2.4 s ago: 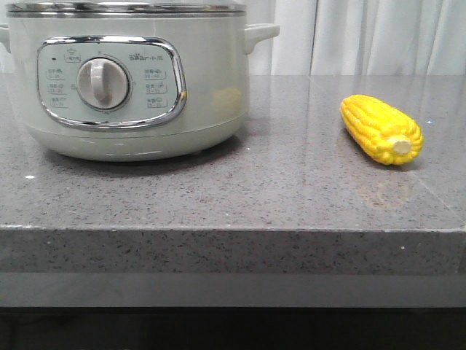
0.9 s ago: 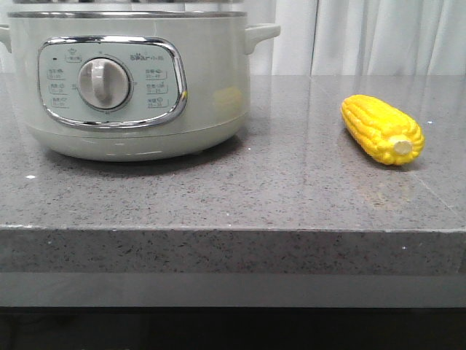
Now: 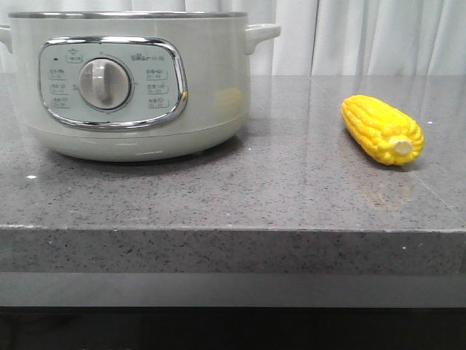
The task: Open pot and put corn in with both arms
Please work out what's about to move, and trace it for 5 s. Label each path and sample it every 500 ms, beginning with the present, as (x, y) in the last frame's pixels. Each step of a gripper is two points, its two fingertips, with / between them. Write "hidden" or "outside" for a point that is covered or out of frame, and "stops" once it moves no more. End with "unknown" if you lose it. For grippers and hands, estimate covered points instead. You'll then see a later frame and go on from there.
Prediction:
robot's right gripper: outside outside outside (384, 70)/(436, 81) (363, 114)/(402, 124) (356, 32)/(386, 40) outside (142, 19)/(177, 29) (141, 16)/(177, 27) outside outside

